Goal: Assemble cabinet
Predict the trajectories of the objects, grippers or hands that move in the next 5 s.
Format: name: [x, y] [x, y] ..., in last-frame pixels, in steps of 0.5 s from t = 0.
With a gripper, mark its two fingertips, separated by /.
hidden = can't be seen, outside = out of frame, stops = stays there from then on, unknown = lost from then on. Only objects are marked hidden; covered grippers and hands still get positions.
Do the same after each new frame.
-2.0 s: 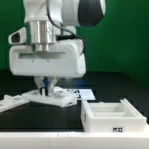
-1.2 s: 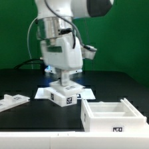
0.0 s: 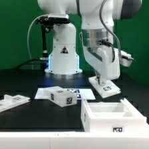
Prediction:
white cabinet door panel: [104, 86] [98, 87] [101, 87] [114, 89] [105, 87] [106, 88] [107, 88] [103, 89] [102, 87] [109, 88] [109, 90]
gripper: [101, 83]/[102, 84] [97, 83]/[97, 84] [97, 85]/[97, 85] [113, 86]/[113, 86] [103, 84]/[104, 84] [104, 85]/[105, 85] [106, 85]/[106, 86] [102, 85]/[103, 86] [99, 83]/[99, 84] [105, 84]/[106, 85] [108, 87]/[108, 88]

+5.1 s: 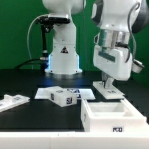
white cabinet door panel: [108, 90] [106, 89] [107, 91] [108, 92] [108, 92] [109, 92] [110, 92] [110, 92] [110, 93] [111, 94] [113, 97]
gripper: [106, 87]/[106, 87] [104, 85]/[105, 86] [105, 87]/[106, 88] [106, 89]/[107, 89] [106, 89]/[106, 90] [105, 89]/[105, 89] [109, 89]/[109, 89] [108, 88]/[108, 89] [108, 90]/[109, 90] [110, 91]/[111, 92] [111, 93]/[112, 94]

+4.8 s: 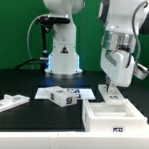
white cabinet door panel: [112, 95] [115, 99] [118, 103] [122, 108] [122, 109] stops
gripper: [110, 91]/[110, 92] [115, 97]/[116, 98] [115, 98]/[116, 99] [120, 105]/[121, 106] [121, 105]/[121, 106] [113, 94]/[120, 99] [105, 86]/[113, 94] [85, 84]/[92, 90] [75, 83]/[81, 89] [61, 85]/[73, 89] [49, 84]/[71, 88]

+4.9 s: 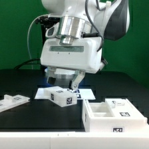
white cabinet door panel: [9, 103] [9, 103] [9, 103] [9, 103] [9, 103] [9, 103] [9, 103] [9, 103] [9, 103] [13, 101] [17, 98]
gripper: [52, 84]/[71, 88] [21, 82]/[48, 88] [17, 84]/[47, 90] [6, 87]/[37, 91] [6, 90]/[35, 89] outside/[24, 88] outside/[21, 88] outside/[16, 95] outside/[11, 96] [3, 97]/[5, 97] [14, 92]/[16, 92]

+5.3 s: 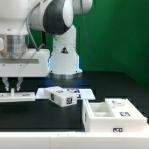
white cabinet door panel: [13, 97] [23, 94] [35, 92] [60, 90] [69, 89] [81, 88] [92, 87] [92, 91] [94, 91] [92, 91] [92, 91]
gripper: [11, 90]/[13, 90] [29, 85]/[31, 86] [39, 86]/[40, 87] [73, 83]/[73, 84] [74, 84]/[74, 85] [88, 82]/[89, 83] [97, 81]/[98, 82] [97, 85]/[98, 85] [98, 84]/[99, 85] [98, 85]/[99, 86] [97, 85]/[98, 86]

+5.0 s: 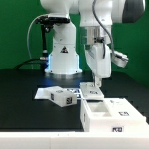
white cabinet door panel: [92, 91] [92, 93] [89, 92] [90, 93] [90, 93] [90, 94] [92, 95] [93, 98] [96, 102] [99, 106] [101, 108]
gripper: [97, 85]/[98, 86] [98, 87]/[98, 88] [95, 86]/[96, 87] [95, 88]/[95, 88] [97, 88]/[98, 89] [95, 88]/[95, 89] [96, 89]/[97, 90] [97, 91]/[98, 92] [99, 94]/[100, 95] [101, 98]/[101, 99] [106, 103]/[107, 103]

